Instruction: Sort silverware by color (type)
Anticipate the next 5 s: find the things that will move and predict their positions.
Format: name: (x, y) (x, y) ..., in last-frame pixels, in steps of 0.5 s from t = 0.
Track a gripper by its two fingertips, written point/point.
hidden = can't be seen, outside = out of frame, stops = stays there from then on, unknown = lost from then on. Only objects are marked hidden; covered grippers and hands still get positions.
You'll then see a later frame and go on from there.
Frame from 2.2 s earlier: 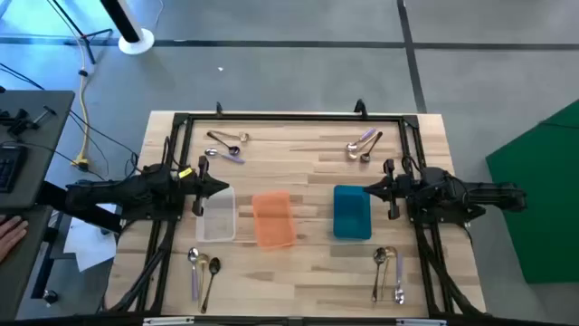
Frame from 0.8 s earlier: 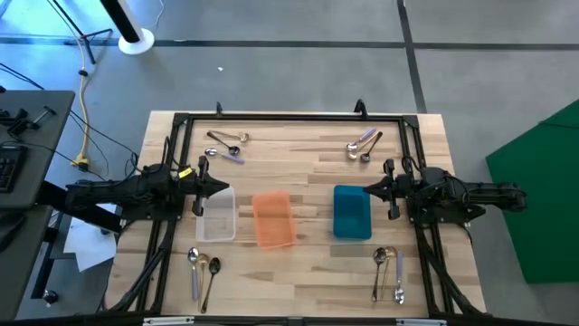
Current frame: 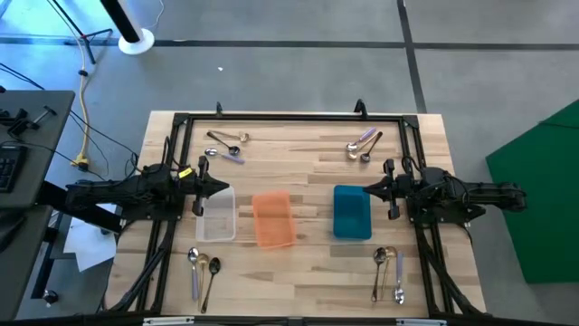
robot's left gripper: (229, 187)/(229, 187) (229, 187)/(229, 187) (229, 187)/(229, 187) (229, 187)/(229, 187) (229, 187)/(229, 187) (229, 187)/(229, 187) (229, 187)/(229, 187) (229, 187)/(229, 187) (229, 187)/(229, 187) (229, 187)/(229, 187) (217, 171)/(217, 171)
robot's right gripper: (363, 190)/(363, 190) (363, 190)/(363, 190) (363, 190)/(363, 190) (363, 190)/(363, 190) (363, 190)/(363, 190) (364, 188)/(364, 188) (412, 154)/(412, 154) (396, 140)/(396, 140) (353, 151)/(353, 151) (349, 157)/(349, 157) (349, 157)/(349, 157)

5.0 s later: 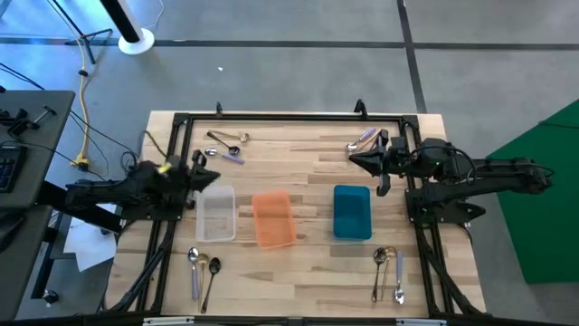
robot's left gripper: (217, 171)/(217, 171) (212, 148)/(212, 148) (235, 154)/(235, 154) (236, 153)/(236, 153) (241, 144)/(242, 145) (216, 151)/(225, 157) (219, 153)/(226, 162) (222, 155)/(228, 164) (225, 153)/(230, 163) (223, 160)/(225, 164) (225, 160)/(225, 160)

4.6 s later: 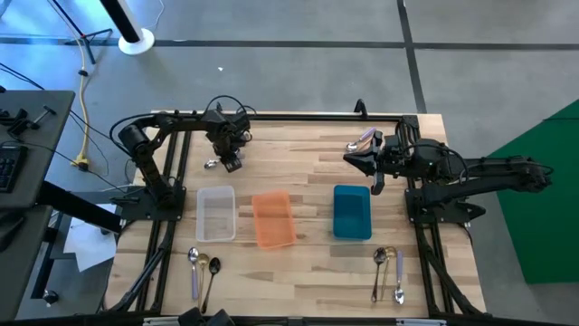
silver spoon with purple handle: (224, 159) (224, 159) (225, 155) (228, 149) (239, 143) (260, 137) (268, 153) (268, 156) (268, 155) (270, 158) (277, 165)
robot's left gripper: (223, 161)/(224, 163) (224, 159)/(225, 160) (226, 154)/(227, 155) (226, 148)/(227, 149) (238, 145)/(238, 146) (265, 133)/(265, 134) (271, 153)/(271, 155) (270, 153)/(269, 154) (270, 155)/(270, 156) (270, 155)/(270, 156) (281, 166)/(281, 167)
robot's right gripper: (343, 157)/(343, 157) (343, 157)/(343, 157) (343, 157)/(343, 157) (343, 157)/(343, 157) (343, 156)/(343, 156) (337, 153)/(337, 153) (335, 154)/(335, 154) (328, 160)/(328, 160) (328, 160)/(328, 160) (328, 160)/(328, 160) (297, 154)/(297, 150)

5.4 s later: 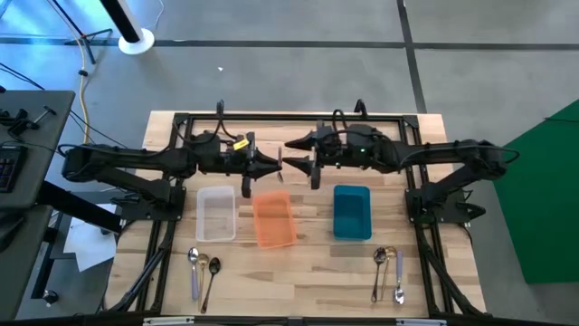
silver spoon with purple handle: (280, 165) (280, 163) (281, 162) (283, 162) (285, 164) (284, 166) (285, 166) (286, 166) (293, 166) (310, 167) (332, 186)
robot's left gripper: (283, 165)/(283, 166) (283, 161)/(283, 162) (284, 161)/(284, 162) (284, 161)/(284, 162) (284, 162)/(284, 162) (284, 161)/(284, 161) (283, 157)/(283, 157) (283, 158)/(283, 158) (275, 154)/(275, 154) (273, 156)/(273, 156) (271, 159)/(271, 159)
robot's right gripper: (282, 159)/(284, 146) (280, 158)/(281, 148) (280, 156)/(281, 149) (280, 156)/(281, 151) (281, 153)/(281, 153) (281, 155)/(281, 155) (281, 155)/(281, 155) (282, 154)/(282, 154) (287, 155)/(287, 155) (308, 157)/(308, 157) (332, 177)/(332, 177)

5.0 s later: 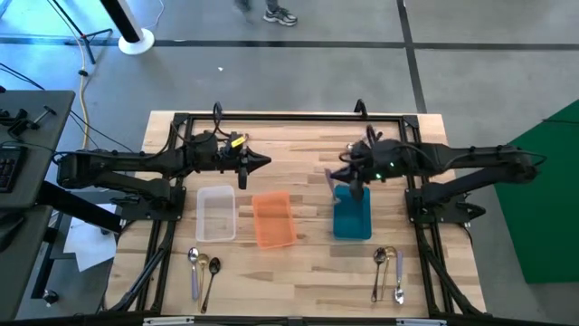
silver spoon with purple handle: (332, 186) (336, 188) (327, 189) (318, 189) stops
robot's right gripper: (332, 177)/(332, 177) (352, 197)/(352, 197) (350, 189)/(350, 189) (333, 177)/(333, 177) (323, 174)/(331, 168) (318, 181)/(328, 177) (314, 183)/(325, 180) (312, 184)/(324, 181) (313, 179)/(324, 177) (316, 174)/(327, 171) (317, 176)/(325, 168)

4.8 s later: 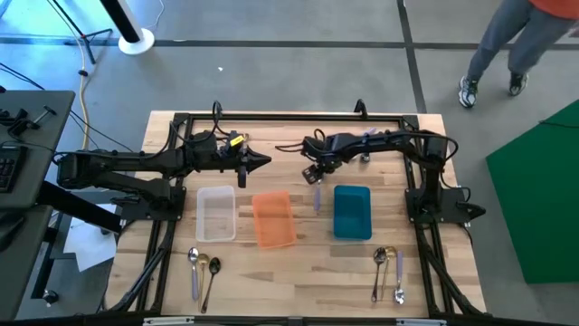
silver spoon with purple handle: (318, 189) (318, 189) (318, 189) (319, 190) (323, 192) (325, 192) (319, 189) (314, 182) (310, 172) (309, 165) (313, 163)
robot's left gripper: (272, 160)/(272, 160) (272, 160)/(272, 160) (272, 159)/(272, 159) (271, 159)/(271, 159) (271, 159)/(271, 159) (271, 159)/(271, 159) (271, 159)/(271, 159) (265, 155)/(265, 155) (260, 148)/(260, 148) stops
robot's right gripper: (317, 175)/(326, 169) (316, 176)/(322, 169) (316, 175)/(321, 168) (318, 179)/(323, 173) (320, 177)/(323, 173) (321, 177)/(321, 177) (315, 173)/(315, 173) (305, 163)/(305, 163) (304, 147)/(304, 147) (311, 145)/(311, 145) (321, 149)/(321, 149)

